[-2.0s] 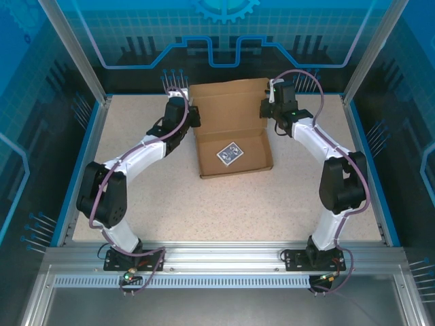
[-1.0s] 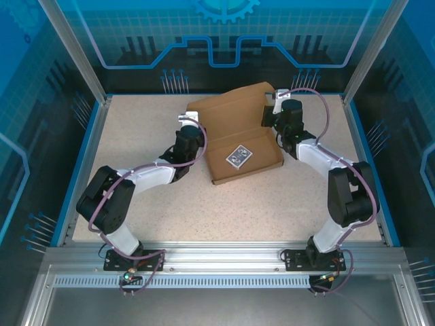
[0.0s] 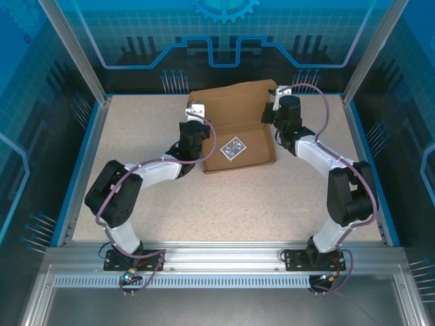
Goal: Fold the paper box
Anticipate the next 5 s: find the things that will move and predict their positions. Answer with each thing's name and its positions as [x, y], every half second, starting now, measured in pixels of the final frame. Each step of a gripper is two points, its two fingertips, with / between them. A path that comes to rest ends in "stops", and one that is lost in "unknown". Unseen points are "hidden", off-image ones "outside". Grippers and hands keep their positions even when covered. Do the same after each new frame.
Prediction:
brown cardboard box: [235, 128] [239, 134] [242, 140] [246, 147] [251, 157] [254, 164] [254, 168] [252, 169] [249, 170] stops
small patterned card pack: [233, 148] [236, 154] [239, 159] [243, 164] [245, 167] [248, 169] [249, 170] [247, 171] [244, 173] stops
robot's left gripper: [197, 113]/[197, 113] [198, 124]/[199, 124] [204, 131]/[204, 131] [209, 137]/[209, 137] [214, 146]/[214, 146] [218, 153]/[219, 153] [218, 158]/[219, 158] [217, 163]/[220, 164] [212, 166]/[221, 169] [208, 169]/[222, 176] [198, 168]/[213, 176]
robot's right gripper: [268, 104]/[268, 104] [266, 107]/[266, 107] [269, 114]/[269, 114] [276, 126]/[276, 126] [281, 138]/[281, 138] [287, 149]/[287, 149] [287, 154]/[287, 154] [287, 158]/[287, 158] [285, 161]/[285, 161] stops

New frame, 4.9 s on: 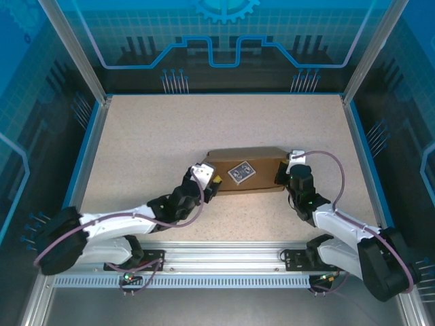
robot's left gripper: [202, 168]/[217, 176] [197, 146]/[214, 155] [233, 137]/[244, 144] [240, 151]/[250, 156] [239, 157]/[249, 162] [238, 165]/[248, 169] [237, 172]/[247, 176] [237, 176]/[247, 180] [237, 176]/[248, 180] [230, 157]/[244, 164] [214, 136]/[230, 140]
robot's right gripper: [284, 161]/[284, 161] [284, 161]/[284, 161] [284, 162]/[284, 162] [283, 162]/[285, 162] [284, 166]/[295, 166] [281, 160]/[295, 159] [275, 156]/[289, 155] [274, 164]/[287, 164] [273, 165]/[287, 166] [268, 160]/[284, 158] [250, 172]/[267, 167]

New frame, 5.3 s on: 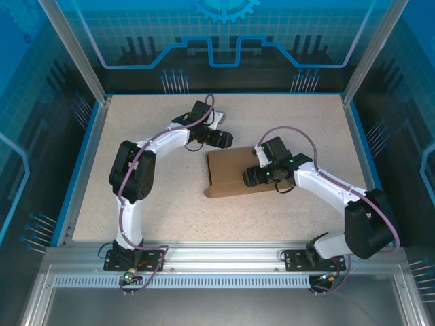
robot's left gripper: [215, 139]/[229, 143] [221, 150]/[232, 154] [219, 165]/[229, 167] [220, 163]/[230, 164] [222, 166]/[229, 167] [222, 167]/[228, 168] [222, 167]/[229, 168] [224, 168]/[231, 169] [224, 169]/[232, 170] [224, 170]/[232, 171] [225, 176]/[234, 177]
robot's right gripper: [247, 179]/[263, 174] [250, 176]/[266, 172] [250, 162]/[267, 159] [261, 180]/[279, 181] [253, 176]/[268, 180] [252, 175]/[266, 181] [254, 169]/[266, 175] [256, 168]/[268, 173] [256, 163]/[268, 167] [252, 158]/[265, 160] [246, 153]/[257, 154]

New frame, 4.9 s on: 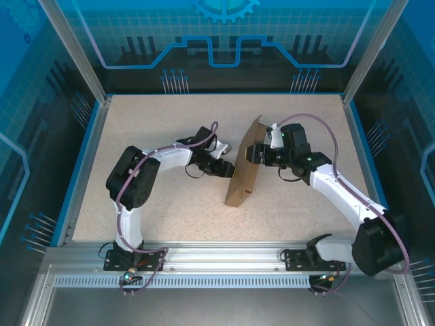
brown cardboard box: [247, 163] [246, 163] [245, 163] [244, 163] [243, 163] [243, 163] [243, 163] [243, 163] [243, 162] [239, 160] [235, 157]
robot's left gripper: [225, 175]/[233, 176] [225, 176]/[233, 177] [223, 173]/[232, 174] [222, 167]/[232, 170] [208, 164]/[220, 167] [216, 179]/[229, 187] [224, 178]/[243, 191] [229, 175]/[251, 188] [230, 175]/[249, 186] [232, 177]/[243, 185] [223, 173]/[231, 181]
robot's right gripper: [247, 153]/[259, 154] [244, 154]/[256, 154] [242, 155]/[253, 154] [241, 154]/[245, 153] [240, 153]/[242, 153] [239, 153]/[242, 153] [239, 153]/[241, 153] [239, 153]/[241, 153] [240, 153]/[241, 153] [240, 152]/[245, 152] [244, 143]/[258, 141]

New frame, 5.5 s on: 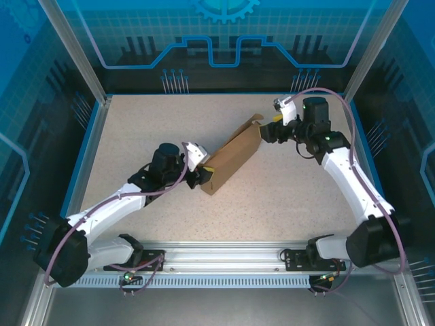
robot's right gripper: [260, 127]/[273, 120] [255, 123]/[263, 113] [257, 124]/[260, 119] [259, 121]/[259, 121] [259, 121]/[259, 121] [260, 121]/[260, 121] [261, 121]/[261, 121] [261, 122]/[261, 122] [263, 123]/[263, 123] [265, 127]/[265, 126] [268, 129]/[268, 129]

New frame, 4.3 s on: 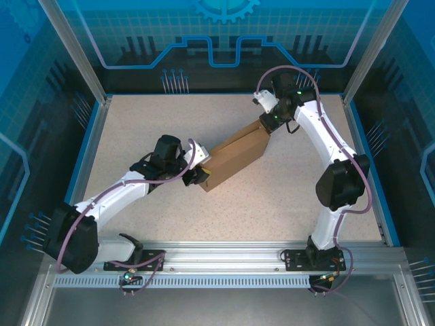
robot's left gripper: [204, 163]/[209, 172] [204, 162]/[209, 171] [205, 161]/[209, 170] [205, 160]/[209, 169] [205, 160]/[209, 169] [204, 159]/[210, 170] [204, 153]/[212, 168] [193, 148]/[206, 157] [184, 163]/[196, 167] [190, 158]/[197, 160] [193, 160]/[196, 161]
robot's right gripper: [265, 125]/[265, 125] [267, 129]/[267, 129] [269, 130]/[269, 130] [270, 131]/[270, 131] stops

